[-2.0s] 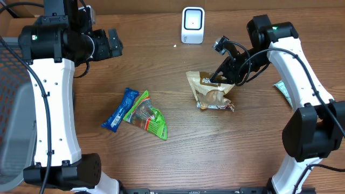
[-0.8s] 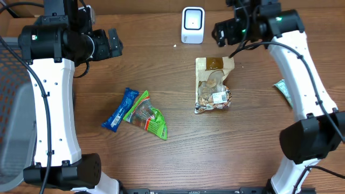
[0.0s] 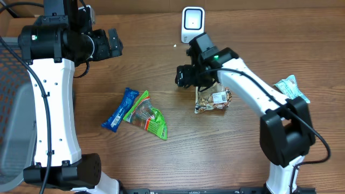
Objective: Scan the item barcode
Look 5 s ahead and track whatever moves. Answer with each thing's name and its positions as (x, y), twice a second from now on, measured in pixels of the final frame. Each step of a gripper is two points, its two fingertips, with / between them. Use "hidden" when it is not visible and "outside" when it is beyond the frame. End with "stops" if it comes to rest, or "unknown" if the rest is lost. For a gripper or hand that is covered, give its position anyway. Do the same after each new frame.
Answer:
tan and brown snack pouch: (213, 85) (214, 86) (224, 84) (236, 80) (237, 81) (225, 66) (209, 43) (197, 24) (202, 15) (203, 11) (200, 11)
robot's right gripper: (177, 81)/(196, 82) (183, 96)/(201, 97) (208, 93)/(226, 84) (237, 59)/(263, 59) (230, 79)/(245, 78) (226, 79)/(227, 79) (206, 39)/(206, 39) (209, 21)/(209, 21) outside (215, 1)/(215, 1) (204, 4)/(204, 4)

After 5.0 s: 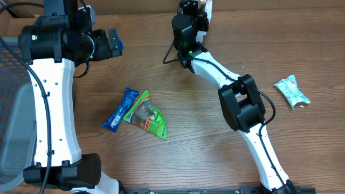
tan and brown snack pouch: (199, 11) (194, 14) (164, 28) (217, 51) (276, 72) (277, 79) stops
green candy bag: (147, 116) (147, 116) (147, 116) (147, 116) (147, 116) (147, 116) (147, 116) (159, 112) (173, 108) (189, 104) (200, 101)
robot's right gripper: (205, 5)/(205, 5) outside (172, 30)/(172, 30) (206, 60)/(206, 60) (289, 79)/(290, 79) (291, 61)/(308, 79) (235, 48)/(254, 57) (157, 110)/(171, 101) (163, 111)/(164, 110) (213, 95)/(216, 96) (210, 106)/(226, 108)

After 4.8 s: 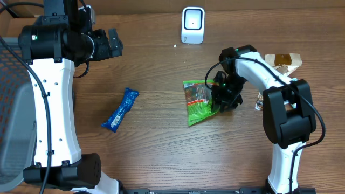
green candy bag: (201, 101) (198, 102) (195, 100) (195, 88) (197, 79) (211, 82) (197, 95) (188, 113) (187, 117) stops
robot's right gripper: (212, 112)/(221, 113) (203, 86)/(221, 89) (195, 99)/(200, 99) (196, 87)/(196, 87) (198, 76)/(198, 76) (212, 71)/(213, 71) (207, 98)/(213, 92) (170, 122)/(187, 107) (189, 101)/(204, 92) (181, 107)/(191, 99) (179, 107)/(189, 102)

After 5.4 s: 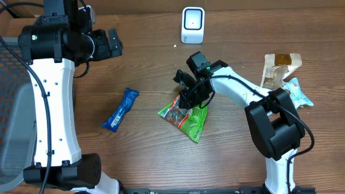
green candy bag: (185, 116) (202, 66) (219, 22) (220, 9) (215, 13) (213, 14) (212, 15) (211, 17) (217, 16) (268, 58) (262, 82)
robot's right gripper: (181, 107)/(181, 107) (207, 57)/(207, 57) (218, 4)/(218, 4) (211, 8)/(211, 8) (209, 8)/(209, 8) (207, 11)/(207, 11) (206, 15)/(206, 15) (206, 13)/(206, 13) (215, 7)/(215, 7) (266, 43)/(266, 43) (256, 58)/(275, 62)

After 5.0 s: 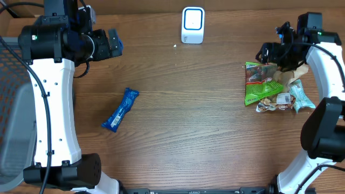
blue cookie pack: (120, 110) (120, 110) (120, 110) (120, 110) (120, 110) (121, 110) (125, 111) (135, 110) (139, 108) (143, 105) (153, 99)
robot's left gripper: (90, 55)/(119, 46) (90, 55)/(119, 46) (90, 53)/(119, 45) (126, 74)/(155, 69) (131, 108)/(157, 105) (114, 111)/(137, 106) (121, 115)/(130, 113) (167, 100)/(172, 99) (124, 89)/(141, 85) (119, 119)/(131, 114) (167, 106)/(177, 103)
robot's right gripper: (256, 58)/(275, 62) (210, 40)/(230, 46) (187, 63)/(211, 65) (220, 51)/(242, 60) (220, 54)/(243, 62) (220, 54)/(243, 62) (220, 54)/(243, 62) (220, 54)/(243, 62) (211, 60)/(234, 66) (208, 60)/(231, 66) (208, 60)/(231, 66)

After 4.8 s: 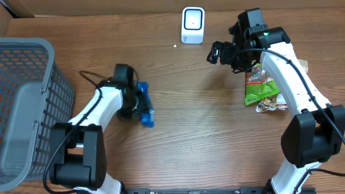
blue cookie pack: (145, 104) (166, 91) (165, 92) (165, 93) (181, 84) (185, 81) (185, 79) (184, 78) (190, 66) (199, 46) (208, 26)
robot's left gripper: (141, 110)/(152, 106) (153, 100)/(164, 96) (111, 78)/(128, 72) (103, 81)/(128, 70) stops
robot's right gripper: (208, 60)/(231, 66) (208, 61)/(231, 66) (176, 81)/(198, 90) (173, 88)/(182, 92) (189, 76)/(195, 75) (189, 70)/(202, 73) (190, 71)/(191, 71) (187, 72)/(187, 72) (195, 60)/(195, 60) (203, 51)/(203, 51) (206, 9)/(206, 9)

